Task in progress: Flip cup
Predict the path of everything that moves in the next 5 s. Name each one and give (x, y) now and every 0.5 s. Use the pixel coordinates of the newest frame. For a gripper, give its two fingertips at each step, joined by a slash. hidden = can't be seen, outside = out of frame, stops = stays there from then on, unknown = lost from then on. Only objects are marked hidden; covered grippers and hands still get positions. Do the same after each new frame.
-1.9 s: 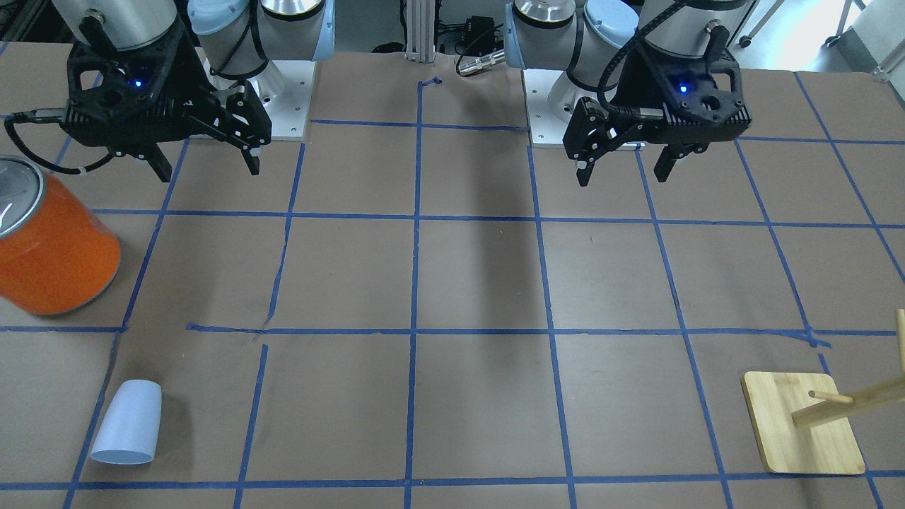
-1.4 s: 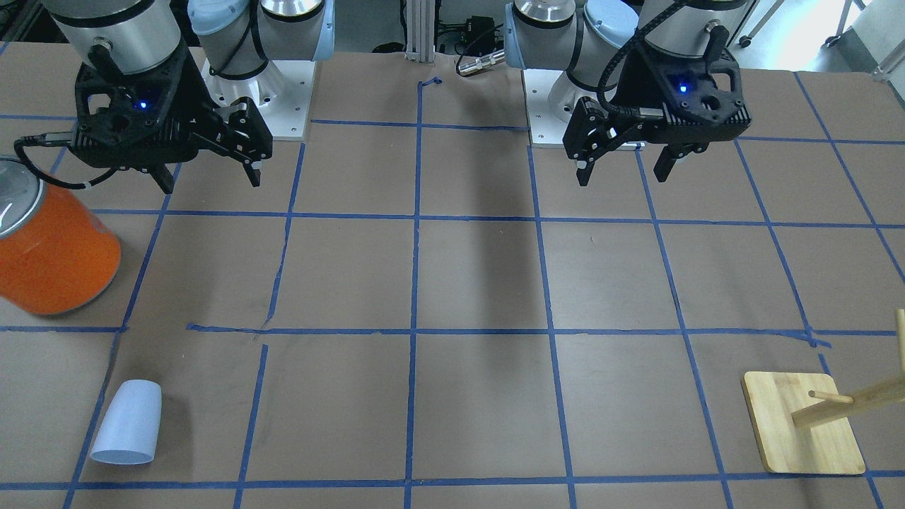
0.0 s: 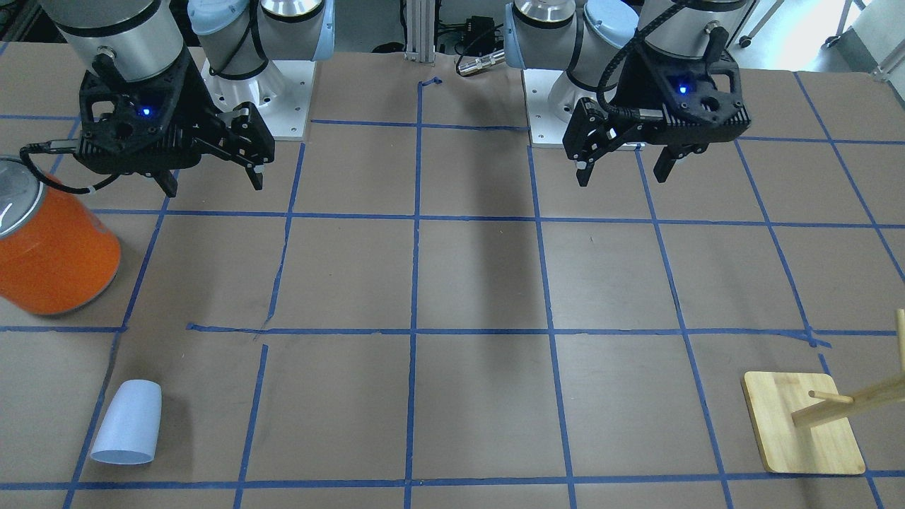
light blue cup: (130, 423) (130, 423) (130, 423) (131, 423) (132, 423) (134, 423) (160, 429) (249, 409) (368, 376) (410, 357) (427, 344)
robot's right gripper: (257, 184)/(179, 190) (245, 186)/(166, 192) (186, 281)/(109, 281) (159, 384)/(90, 384) (162, 411)/(101, 414) (167, 417)/(114, 419) (169, 417)/(117, 421) (295, 387)/(245, 410) (411, 332)/(378, 368) (433, 317)/(423, 358) (431, 317)/(435, 356)

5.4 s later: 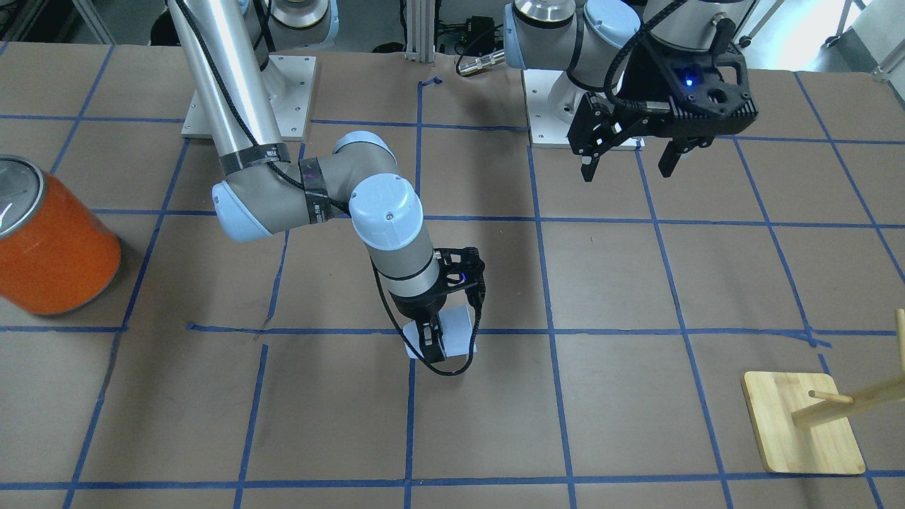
robot's left gripper: (659, 175)/(588, 179) (658, 175)/(587, 179) (657, 175)/(586, 179) (650, 179)/(581, 180) (626, 205)/(570, 203) (570, 246)/(527, 239) (532, 270)/(497, 262) (520, 307)/(488, 298) (494, 321)/(467, 312) (472, 324)/(447, 316) (462, 324)/(440, 316)
robot's right gripper: (436, 316)/(441, 354) (438, 310)/(442, 349) (434, 297)/(439, 344) (406, 233)/(404, 283) (343, 176)/(316, 224) (303, 166)/(252, 206) (299, 167)/(228, 188) (311, 170)/(237, 180) (286, 171)/(210, 174) (275, 169)/(200, 168) (255, 187)/(173, 184)

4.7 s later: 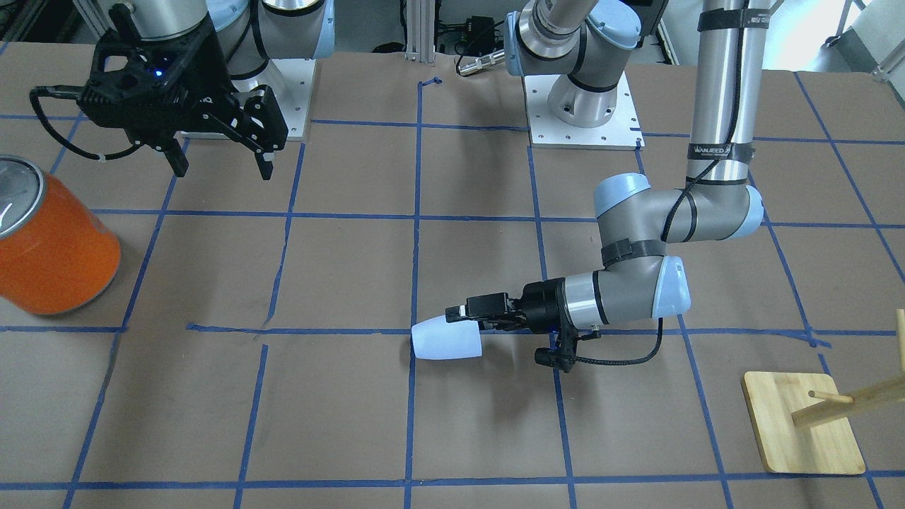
light blue cup: (447, 336) (447, 336) (443, 340) (489, 348) (535, 356) (588, 369) (640, 386) (646, 393) (651, 399) stops
robot's left gripper: (467, 324)/(444, 316) (457, 324)/(438, 317) (443, 322)/(441, 321) (445, 319)/(444, 319) (507, 338)/(505, 338) (588, 347)/(586, 347) (629, 364)/(627, 363) (643, 381)/(641, 380) (640, 383)/(638, 382) (657, 389)/(627, 376) (677, 353)/(612, 338)
robot's right gripper: (267, 173)/(189, 171) (255, 190)/(174, 187) (259, 197)/(179, 195) stops

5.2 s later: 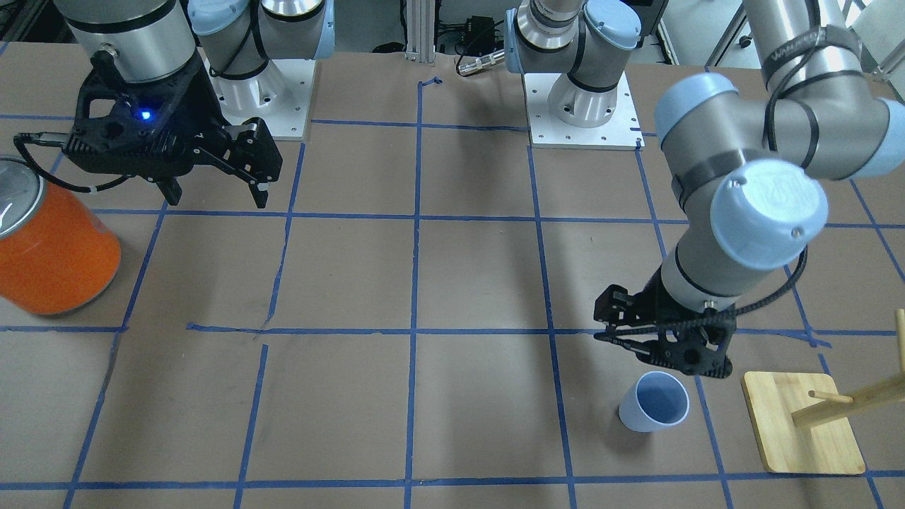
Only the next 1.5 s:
robot's left gripper: (673, 310)/(605, 300) (679, 197)/(604, 191) (688, 164)/(613, 159) (691, 161)/(616, 159)

